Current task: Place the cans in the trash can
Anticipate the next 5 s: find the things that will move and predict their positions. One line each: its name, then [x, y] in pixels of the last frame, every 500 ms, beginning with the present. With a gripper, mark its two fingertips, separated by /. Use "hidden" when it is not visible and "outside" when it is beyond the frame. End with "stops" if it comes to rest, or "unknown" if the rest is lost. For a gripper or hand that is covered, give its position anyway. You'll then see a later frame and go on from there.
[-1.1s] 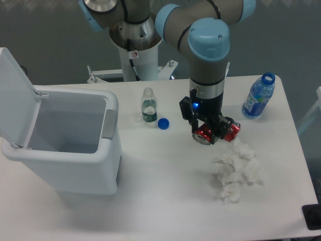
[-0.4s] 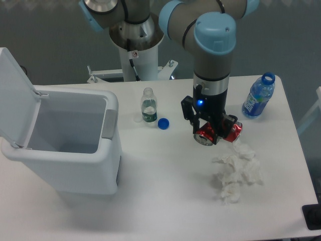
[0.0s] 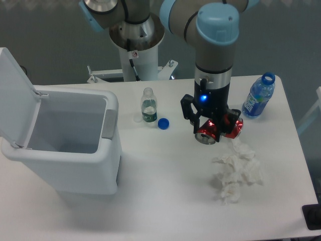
crushed red can: [218, 130] [205, 124] [167, 111] [133, 100] [100, 98] [81, 103] [72, 108] [67, 118] [70, 127] [84, 151] [84, 152]
gripper: [215, 138]/[199, 132] [206, 134]/[187, 133] [169, 122]/[148, 120] [136, 108]/[114, 104] [99, 108]/[76, 103] [79, 113]/[56, 106] [72, 118]/[49, 111] [66, 130]/[44, 123] [68, 130]/[40, 120] [73, 127]/[36, 115] [116, 123]/[79, 111]

